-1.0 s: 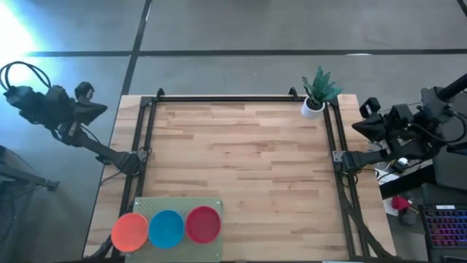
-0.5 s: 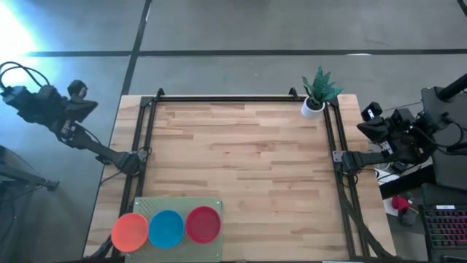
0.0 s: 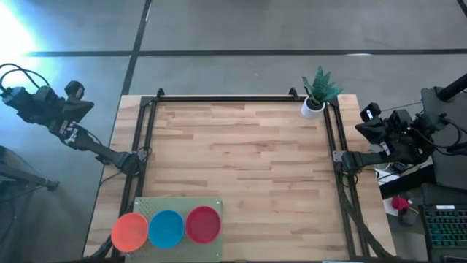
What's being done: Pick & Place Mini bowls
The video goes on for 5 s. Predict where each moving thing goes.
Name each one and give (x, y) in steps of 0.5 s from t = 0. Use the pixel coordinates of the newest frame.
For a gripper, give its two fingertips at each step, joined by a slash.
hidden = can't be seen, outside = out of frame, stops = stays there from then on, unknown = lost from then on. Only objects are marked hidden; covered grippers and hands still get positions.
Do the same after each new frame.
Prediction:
robot's left gripper: (102, 108)/(102, 108) (101, 111)/(101, 111) (123, 126)/(123, 126) (141, 137)/(141, 137) (160, 149)/(160, 149) (172, 158)/(172, 158) (180, 166)/(180, 166) stops
robot's right gripper: (354, 128)/(354, 128) (354, 127)/(354, 127) (340, 133)/(340, 133) (321, 145)/(321, 145) (308, 152)/(308, 152) (304, 156)/(304, 156) stops

